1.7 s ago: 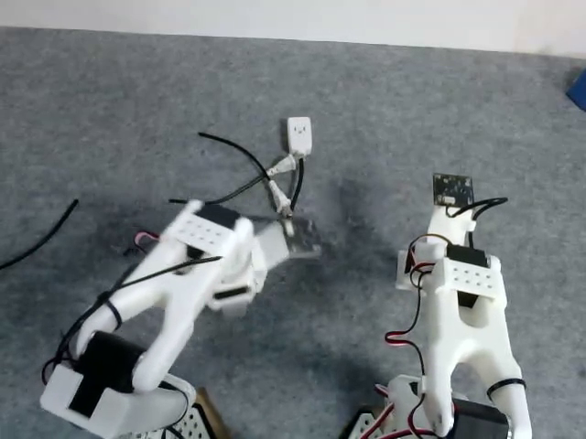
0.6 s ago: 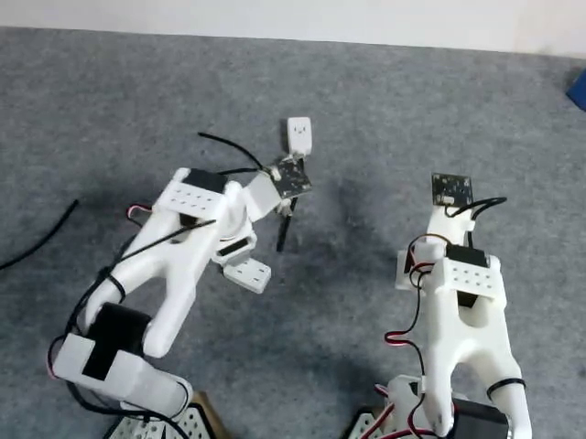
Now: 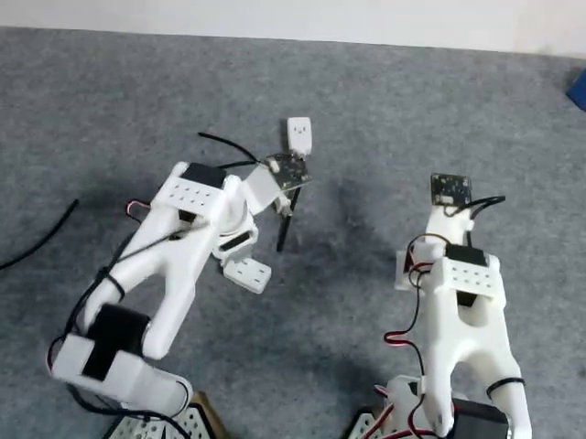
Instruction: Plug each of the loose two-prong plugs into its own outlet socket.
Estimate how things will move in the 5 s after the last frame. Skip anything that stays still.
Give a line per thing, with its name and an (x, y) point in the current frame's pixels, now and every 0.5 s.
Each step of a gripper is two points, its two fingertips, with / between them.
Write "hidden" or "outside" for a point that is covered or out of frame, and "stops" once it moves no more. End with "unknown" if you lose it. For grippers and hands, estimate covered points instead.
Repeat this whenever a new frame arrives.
white two-prong plug with black cord: (257, 166) (257, 166) (257, 166) (257, 166) (257, 166) (267, 150) (291, 108) (331, 177) (363, 231) (364, 226) (364, 224)
left gripper: (233, 252)/(238, 240) (209, 243)/(211, 231) (185, 234)/(185, 223) (171, 228)/(169, 217) (172, 227)/(170, 216) (174, 227)/(172, 216) (178, 227)/(176, 216) stops
right gripper: (412, 271)/(421, 271) (360, 247)/(373, 243) (308, 223)/(324, 214) (271, 206)/(291, 194) (266, 200)/(284, 189) (282, 184)/(292, 178) (309, 155)/(320, 151) (345, 221)/(356, 217) (374, 272)/(386, 269) (377, 268)/(389, 264) (377, 266)/(390, 262)

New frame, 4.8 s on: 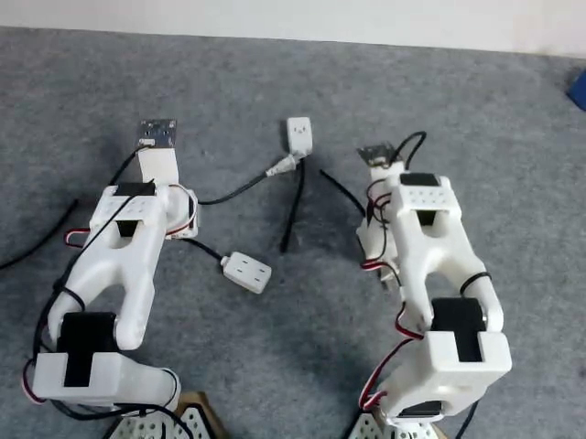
white two-prong plug with black cord: (364, 222) (364, 226) (364, 230) (365, 235) (368, 242) (370, 245) (371, 247) (372, 248) (353, 208) (328, 157) (305, 159)
left gripper: (182, 228)/(180, 217) (182, 228)/(180, 217) (182, 228)/(180, 217) (182, 228)/(180, 217) (182, 228)/(180, 217) (182, 228)/(180, 217) (182, 228)/(180, 217) (182, 228)/(180, 217) (189, 228)/(189, 216) (198, 228)/(199, 216) (222, 245)/(223, 234)
right gripper: (378, 265)/(390, 262) (374, 266)/(390, 262) (371, 267)/(390, 262) (370, 271)/(391, 265) (371, 277)/(392, 270) (374, 281)/(393, 275) (378, 283)/(394, 278) (382, 286)/(394, 282) (362, 249)/(375, 245) (336, 202)/(350, 198) (311, 203)/(325, 199)

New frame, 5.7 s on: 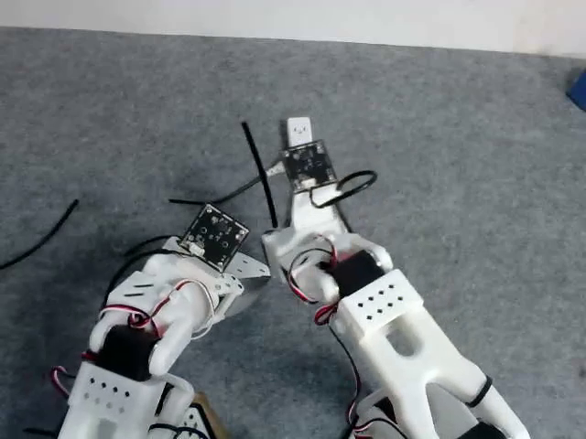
white two-prong plug with black cord: (272, 210) (255, 211) (254, 218) (260, 227) (259, 236) (259, 245) (257, 255) (260, 262) (282, 245) (262, 240) (262, 244)
left gripper: (268, 283)/(270, 276) (272, 290)/(275, 283) (278, 296)/(282, 288) (277, 296)/(280, 287) (274, 292)/(277, 284) (271, 288)/(274, 281) (264, 282)/(268, 276) (243, 270)/(245, 264) (214, 255)/(214, 248) (202, 241)/(201, 236) (199, 236)/(198, 230)
right gripper: (275, 249)/(288, 246) (260, 254)/(273, 249) (257, 259)/(270, 253) (259, 264)/(272, 257) (258, 269)/(270, 262) (258, 275)/(269, 266) (258, 280)/(268, 270) (264, 277)/(274, 268) (277, 261)/(290, 256) (258, 268)/(271, 265) (254, 267)/(266, 267)

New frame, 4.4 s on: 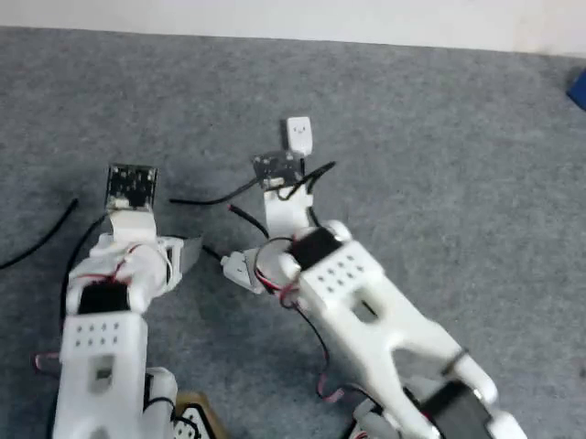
white two-prong plug with black cord: (262, 240) (262, 243) (263, 247) (262, 242) (261, 234) (256, 237) (255, 235) (252, 230) (261, 189) (288, 184) (267, 202)
left gripper: (202, 242)/(201, 237) (199, 237)/(198, 232) (196, 232)/(195, 226) (195, 230)/(194, 224) (195, 230)/(194, 224) (195, 230)/(194, 224) (195, 230)/(194, 224) (195, 230)/(194, 224) (207, 241)/(207, 234) (256, 287)/(260, 279) (273, 294)/(278, 286)
right gripper: (259, 268)/(272, 265) (255, 267)/(267, 266) (251, 266)/(263, 268) (250, 262)/(263, 264) (251, 261)/(264, 260) (248, 268)/(261, 267) (247, 268)/(262, 267) (250, 266)/(262, 264) (260, 239)/(273, 238) (288, 236)/(301, 233) (269, 252)/(281, 248)

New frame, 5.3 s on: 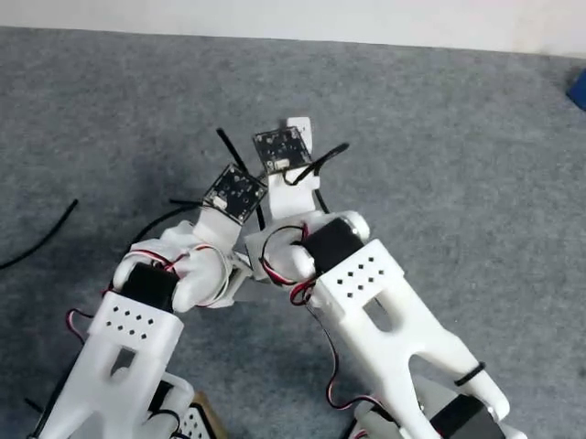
white two-prong plug with black cord: (257, 203) (261, 218) (258, 220) (256, 220) (248, 212) (261, 196) (262, 199) (256, 236) (270, 240) (246, 253) (259, 247)
left gripper: (274, 294)/(278, 286) (262, 288)/(266, 280) (246, 272)/(248, 265) (239, 269)/(242, 262) (237, 273)/(240, 266) (238, 276)/(241, 269) (245, 280)/(249, 272) (233, 270)/(236, 262) (214, 251)/(215, 244) stops
right gripper: (261, 257)/(274, 252) (260, 260)/(273, 255) (259, 261)/(272, 256) (257, 261)/(270, 255) (248, 255)/(261, 250) (256, 238)/(269, 233) (255, 239)/(268, 235) (252, 260)/(265, 255) (269, 261)/(281, 256) (256, 270)/(265, 261) (259, 266)/(270, 261)

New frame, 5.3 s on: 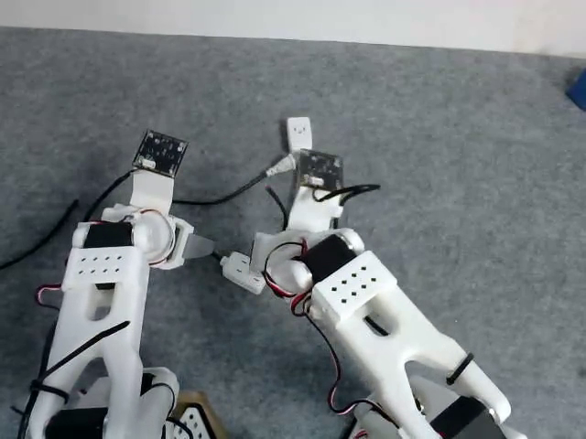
white two-prong plug with black cord: (280, 233) (295, 232) (277, 240) (305, 214) (320, 197) (303, 195) (290, 174) (260, 192) (259, 210) (251, 241) (250, 245)
white outlet socket with black cord: (223, 261) (223, 261) (217, 273) (220, 266) (222, 262) stops
left gripper: (213, 250)/(215, 242) (213, 248)/(215, 241) (212, 247)/(214, 240) (213, 247)/(215, 240) (221, 252)/(223, 244) (249, 267)/(253, 259) (267, 283)/(273, 273) (273, 286)/(278, 277) (276, 281)/(280, 272) (258, 266)/(261, 256) (235, 252)/(237, 244)
right gripper: (268, 259)/(281, 262) (277, 259)/(288, 264) (250, 287)/(262, 293) (274, 253)/(286, 259) (295, 232)/(306, 236) (301, 237)/(314, 233) (289, 214)/(303, 209) (263, 248)/(275, 240) (266, 264)/(277, 253) (264, 279)/(274, 268) (260, 288)/(269, 278)

